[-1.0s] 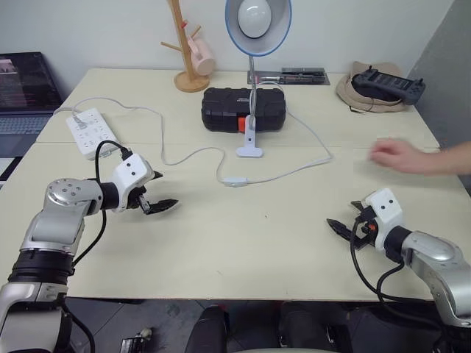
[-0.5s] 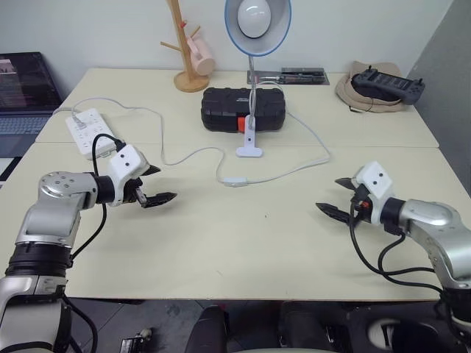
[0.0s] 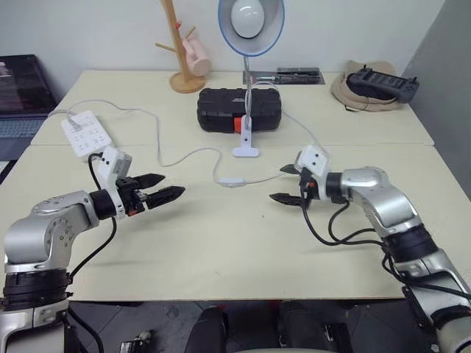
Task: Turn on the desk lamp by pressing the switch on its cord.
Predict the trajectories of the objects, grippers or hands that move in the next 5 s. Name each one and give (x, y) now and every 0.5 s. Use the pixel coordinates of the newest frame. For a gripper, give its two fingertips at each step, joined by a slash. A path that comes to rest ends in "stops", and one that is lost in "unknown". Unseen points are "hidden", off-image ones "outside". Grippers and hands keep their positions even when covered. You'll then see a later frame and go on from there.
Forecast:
white inline cord switch: (231, 182) (231, 182) (231, 182) (239, 170) (246, 157) (251, 156) (253, 157) (253, 152) (258, 149) (255, 175) (253, 196)
left gripper: (185, 189)/(166, 176) (188, 198)/(167, 182) (190, 204)/(169, 187) (216, 189)/(204, 179) (243, 174)/(238, 171) (252, 159)/(249, 159) (255, 153)/(252, 153) (255, 148)/(252, 148) (228, 168)/(225, 167) (210, 189)/(199, 175) (197, 207)/(180, 182)
right gripper: (269, 196)/(280, 170) (252, 195)/(260, 173) (238, 192)/(243, 177) (244, 181)/(248, 172) (250, 170)/(252, 167) (256, 169)/(258, 168) (258, 170)/(260, 168) (255, 167)/(257, 165) (261, 163)/(263, 162) (260, 184)/(263, 179) (260, 201)/(263, 193)

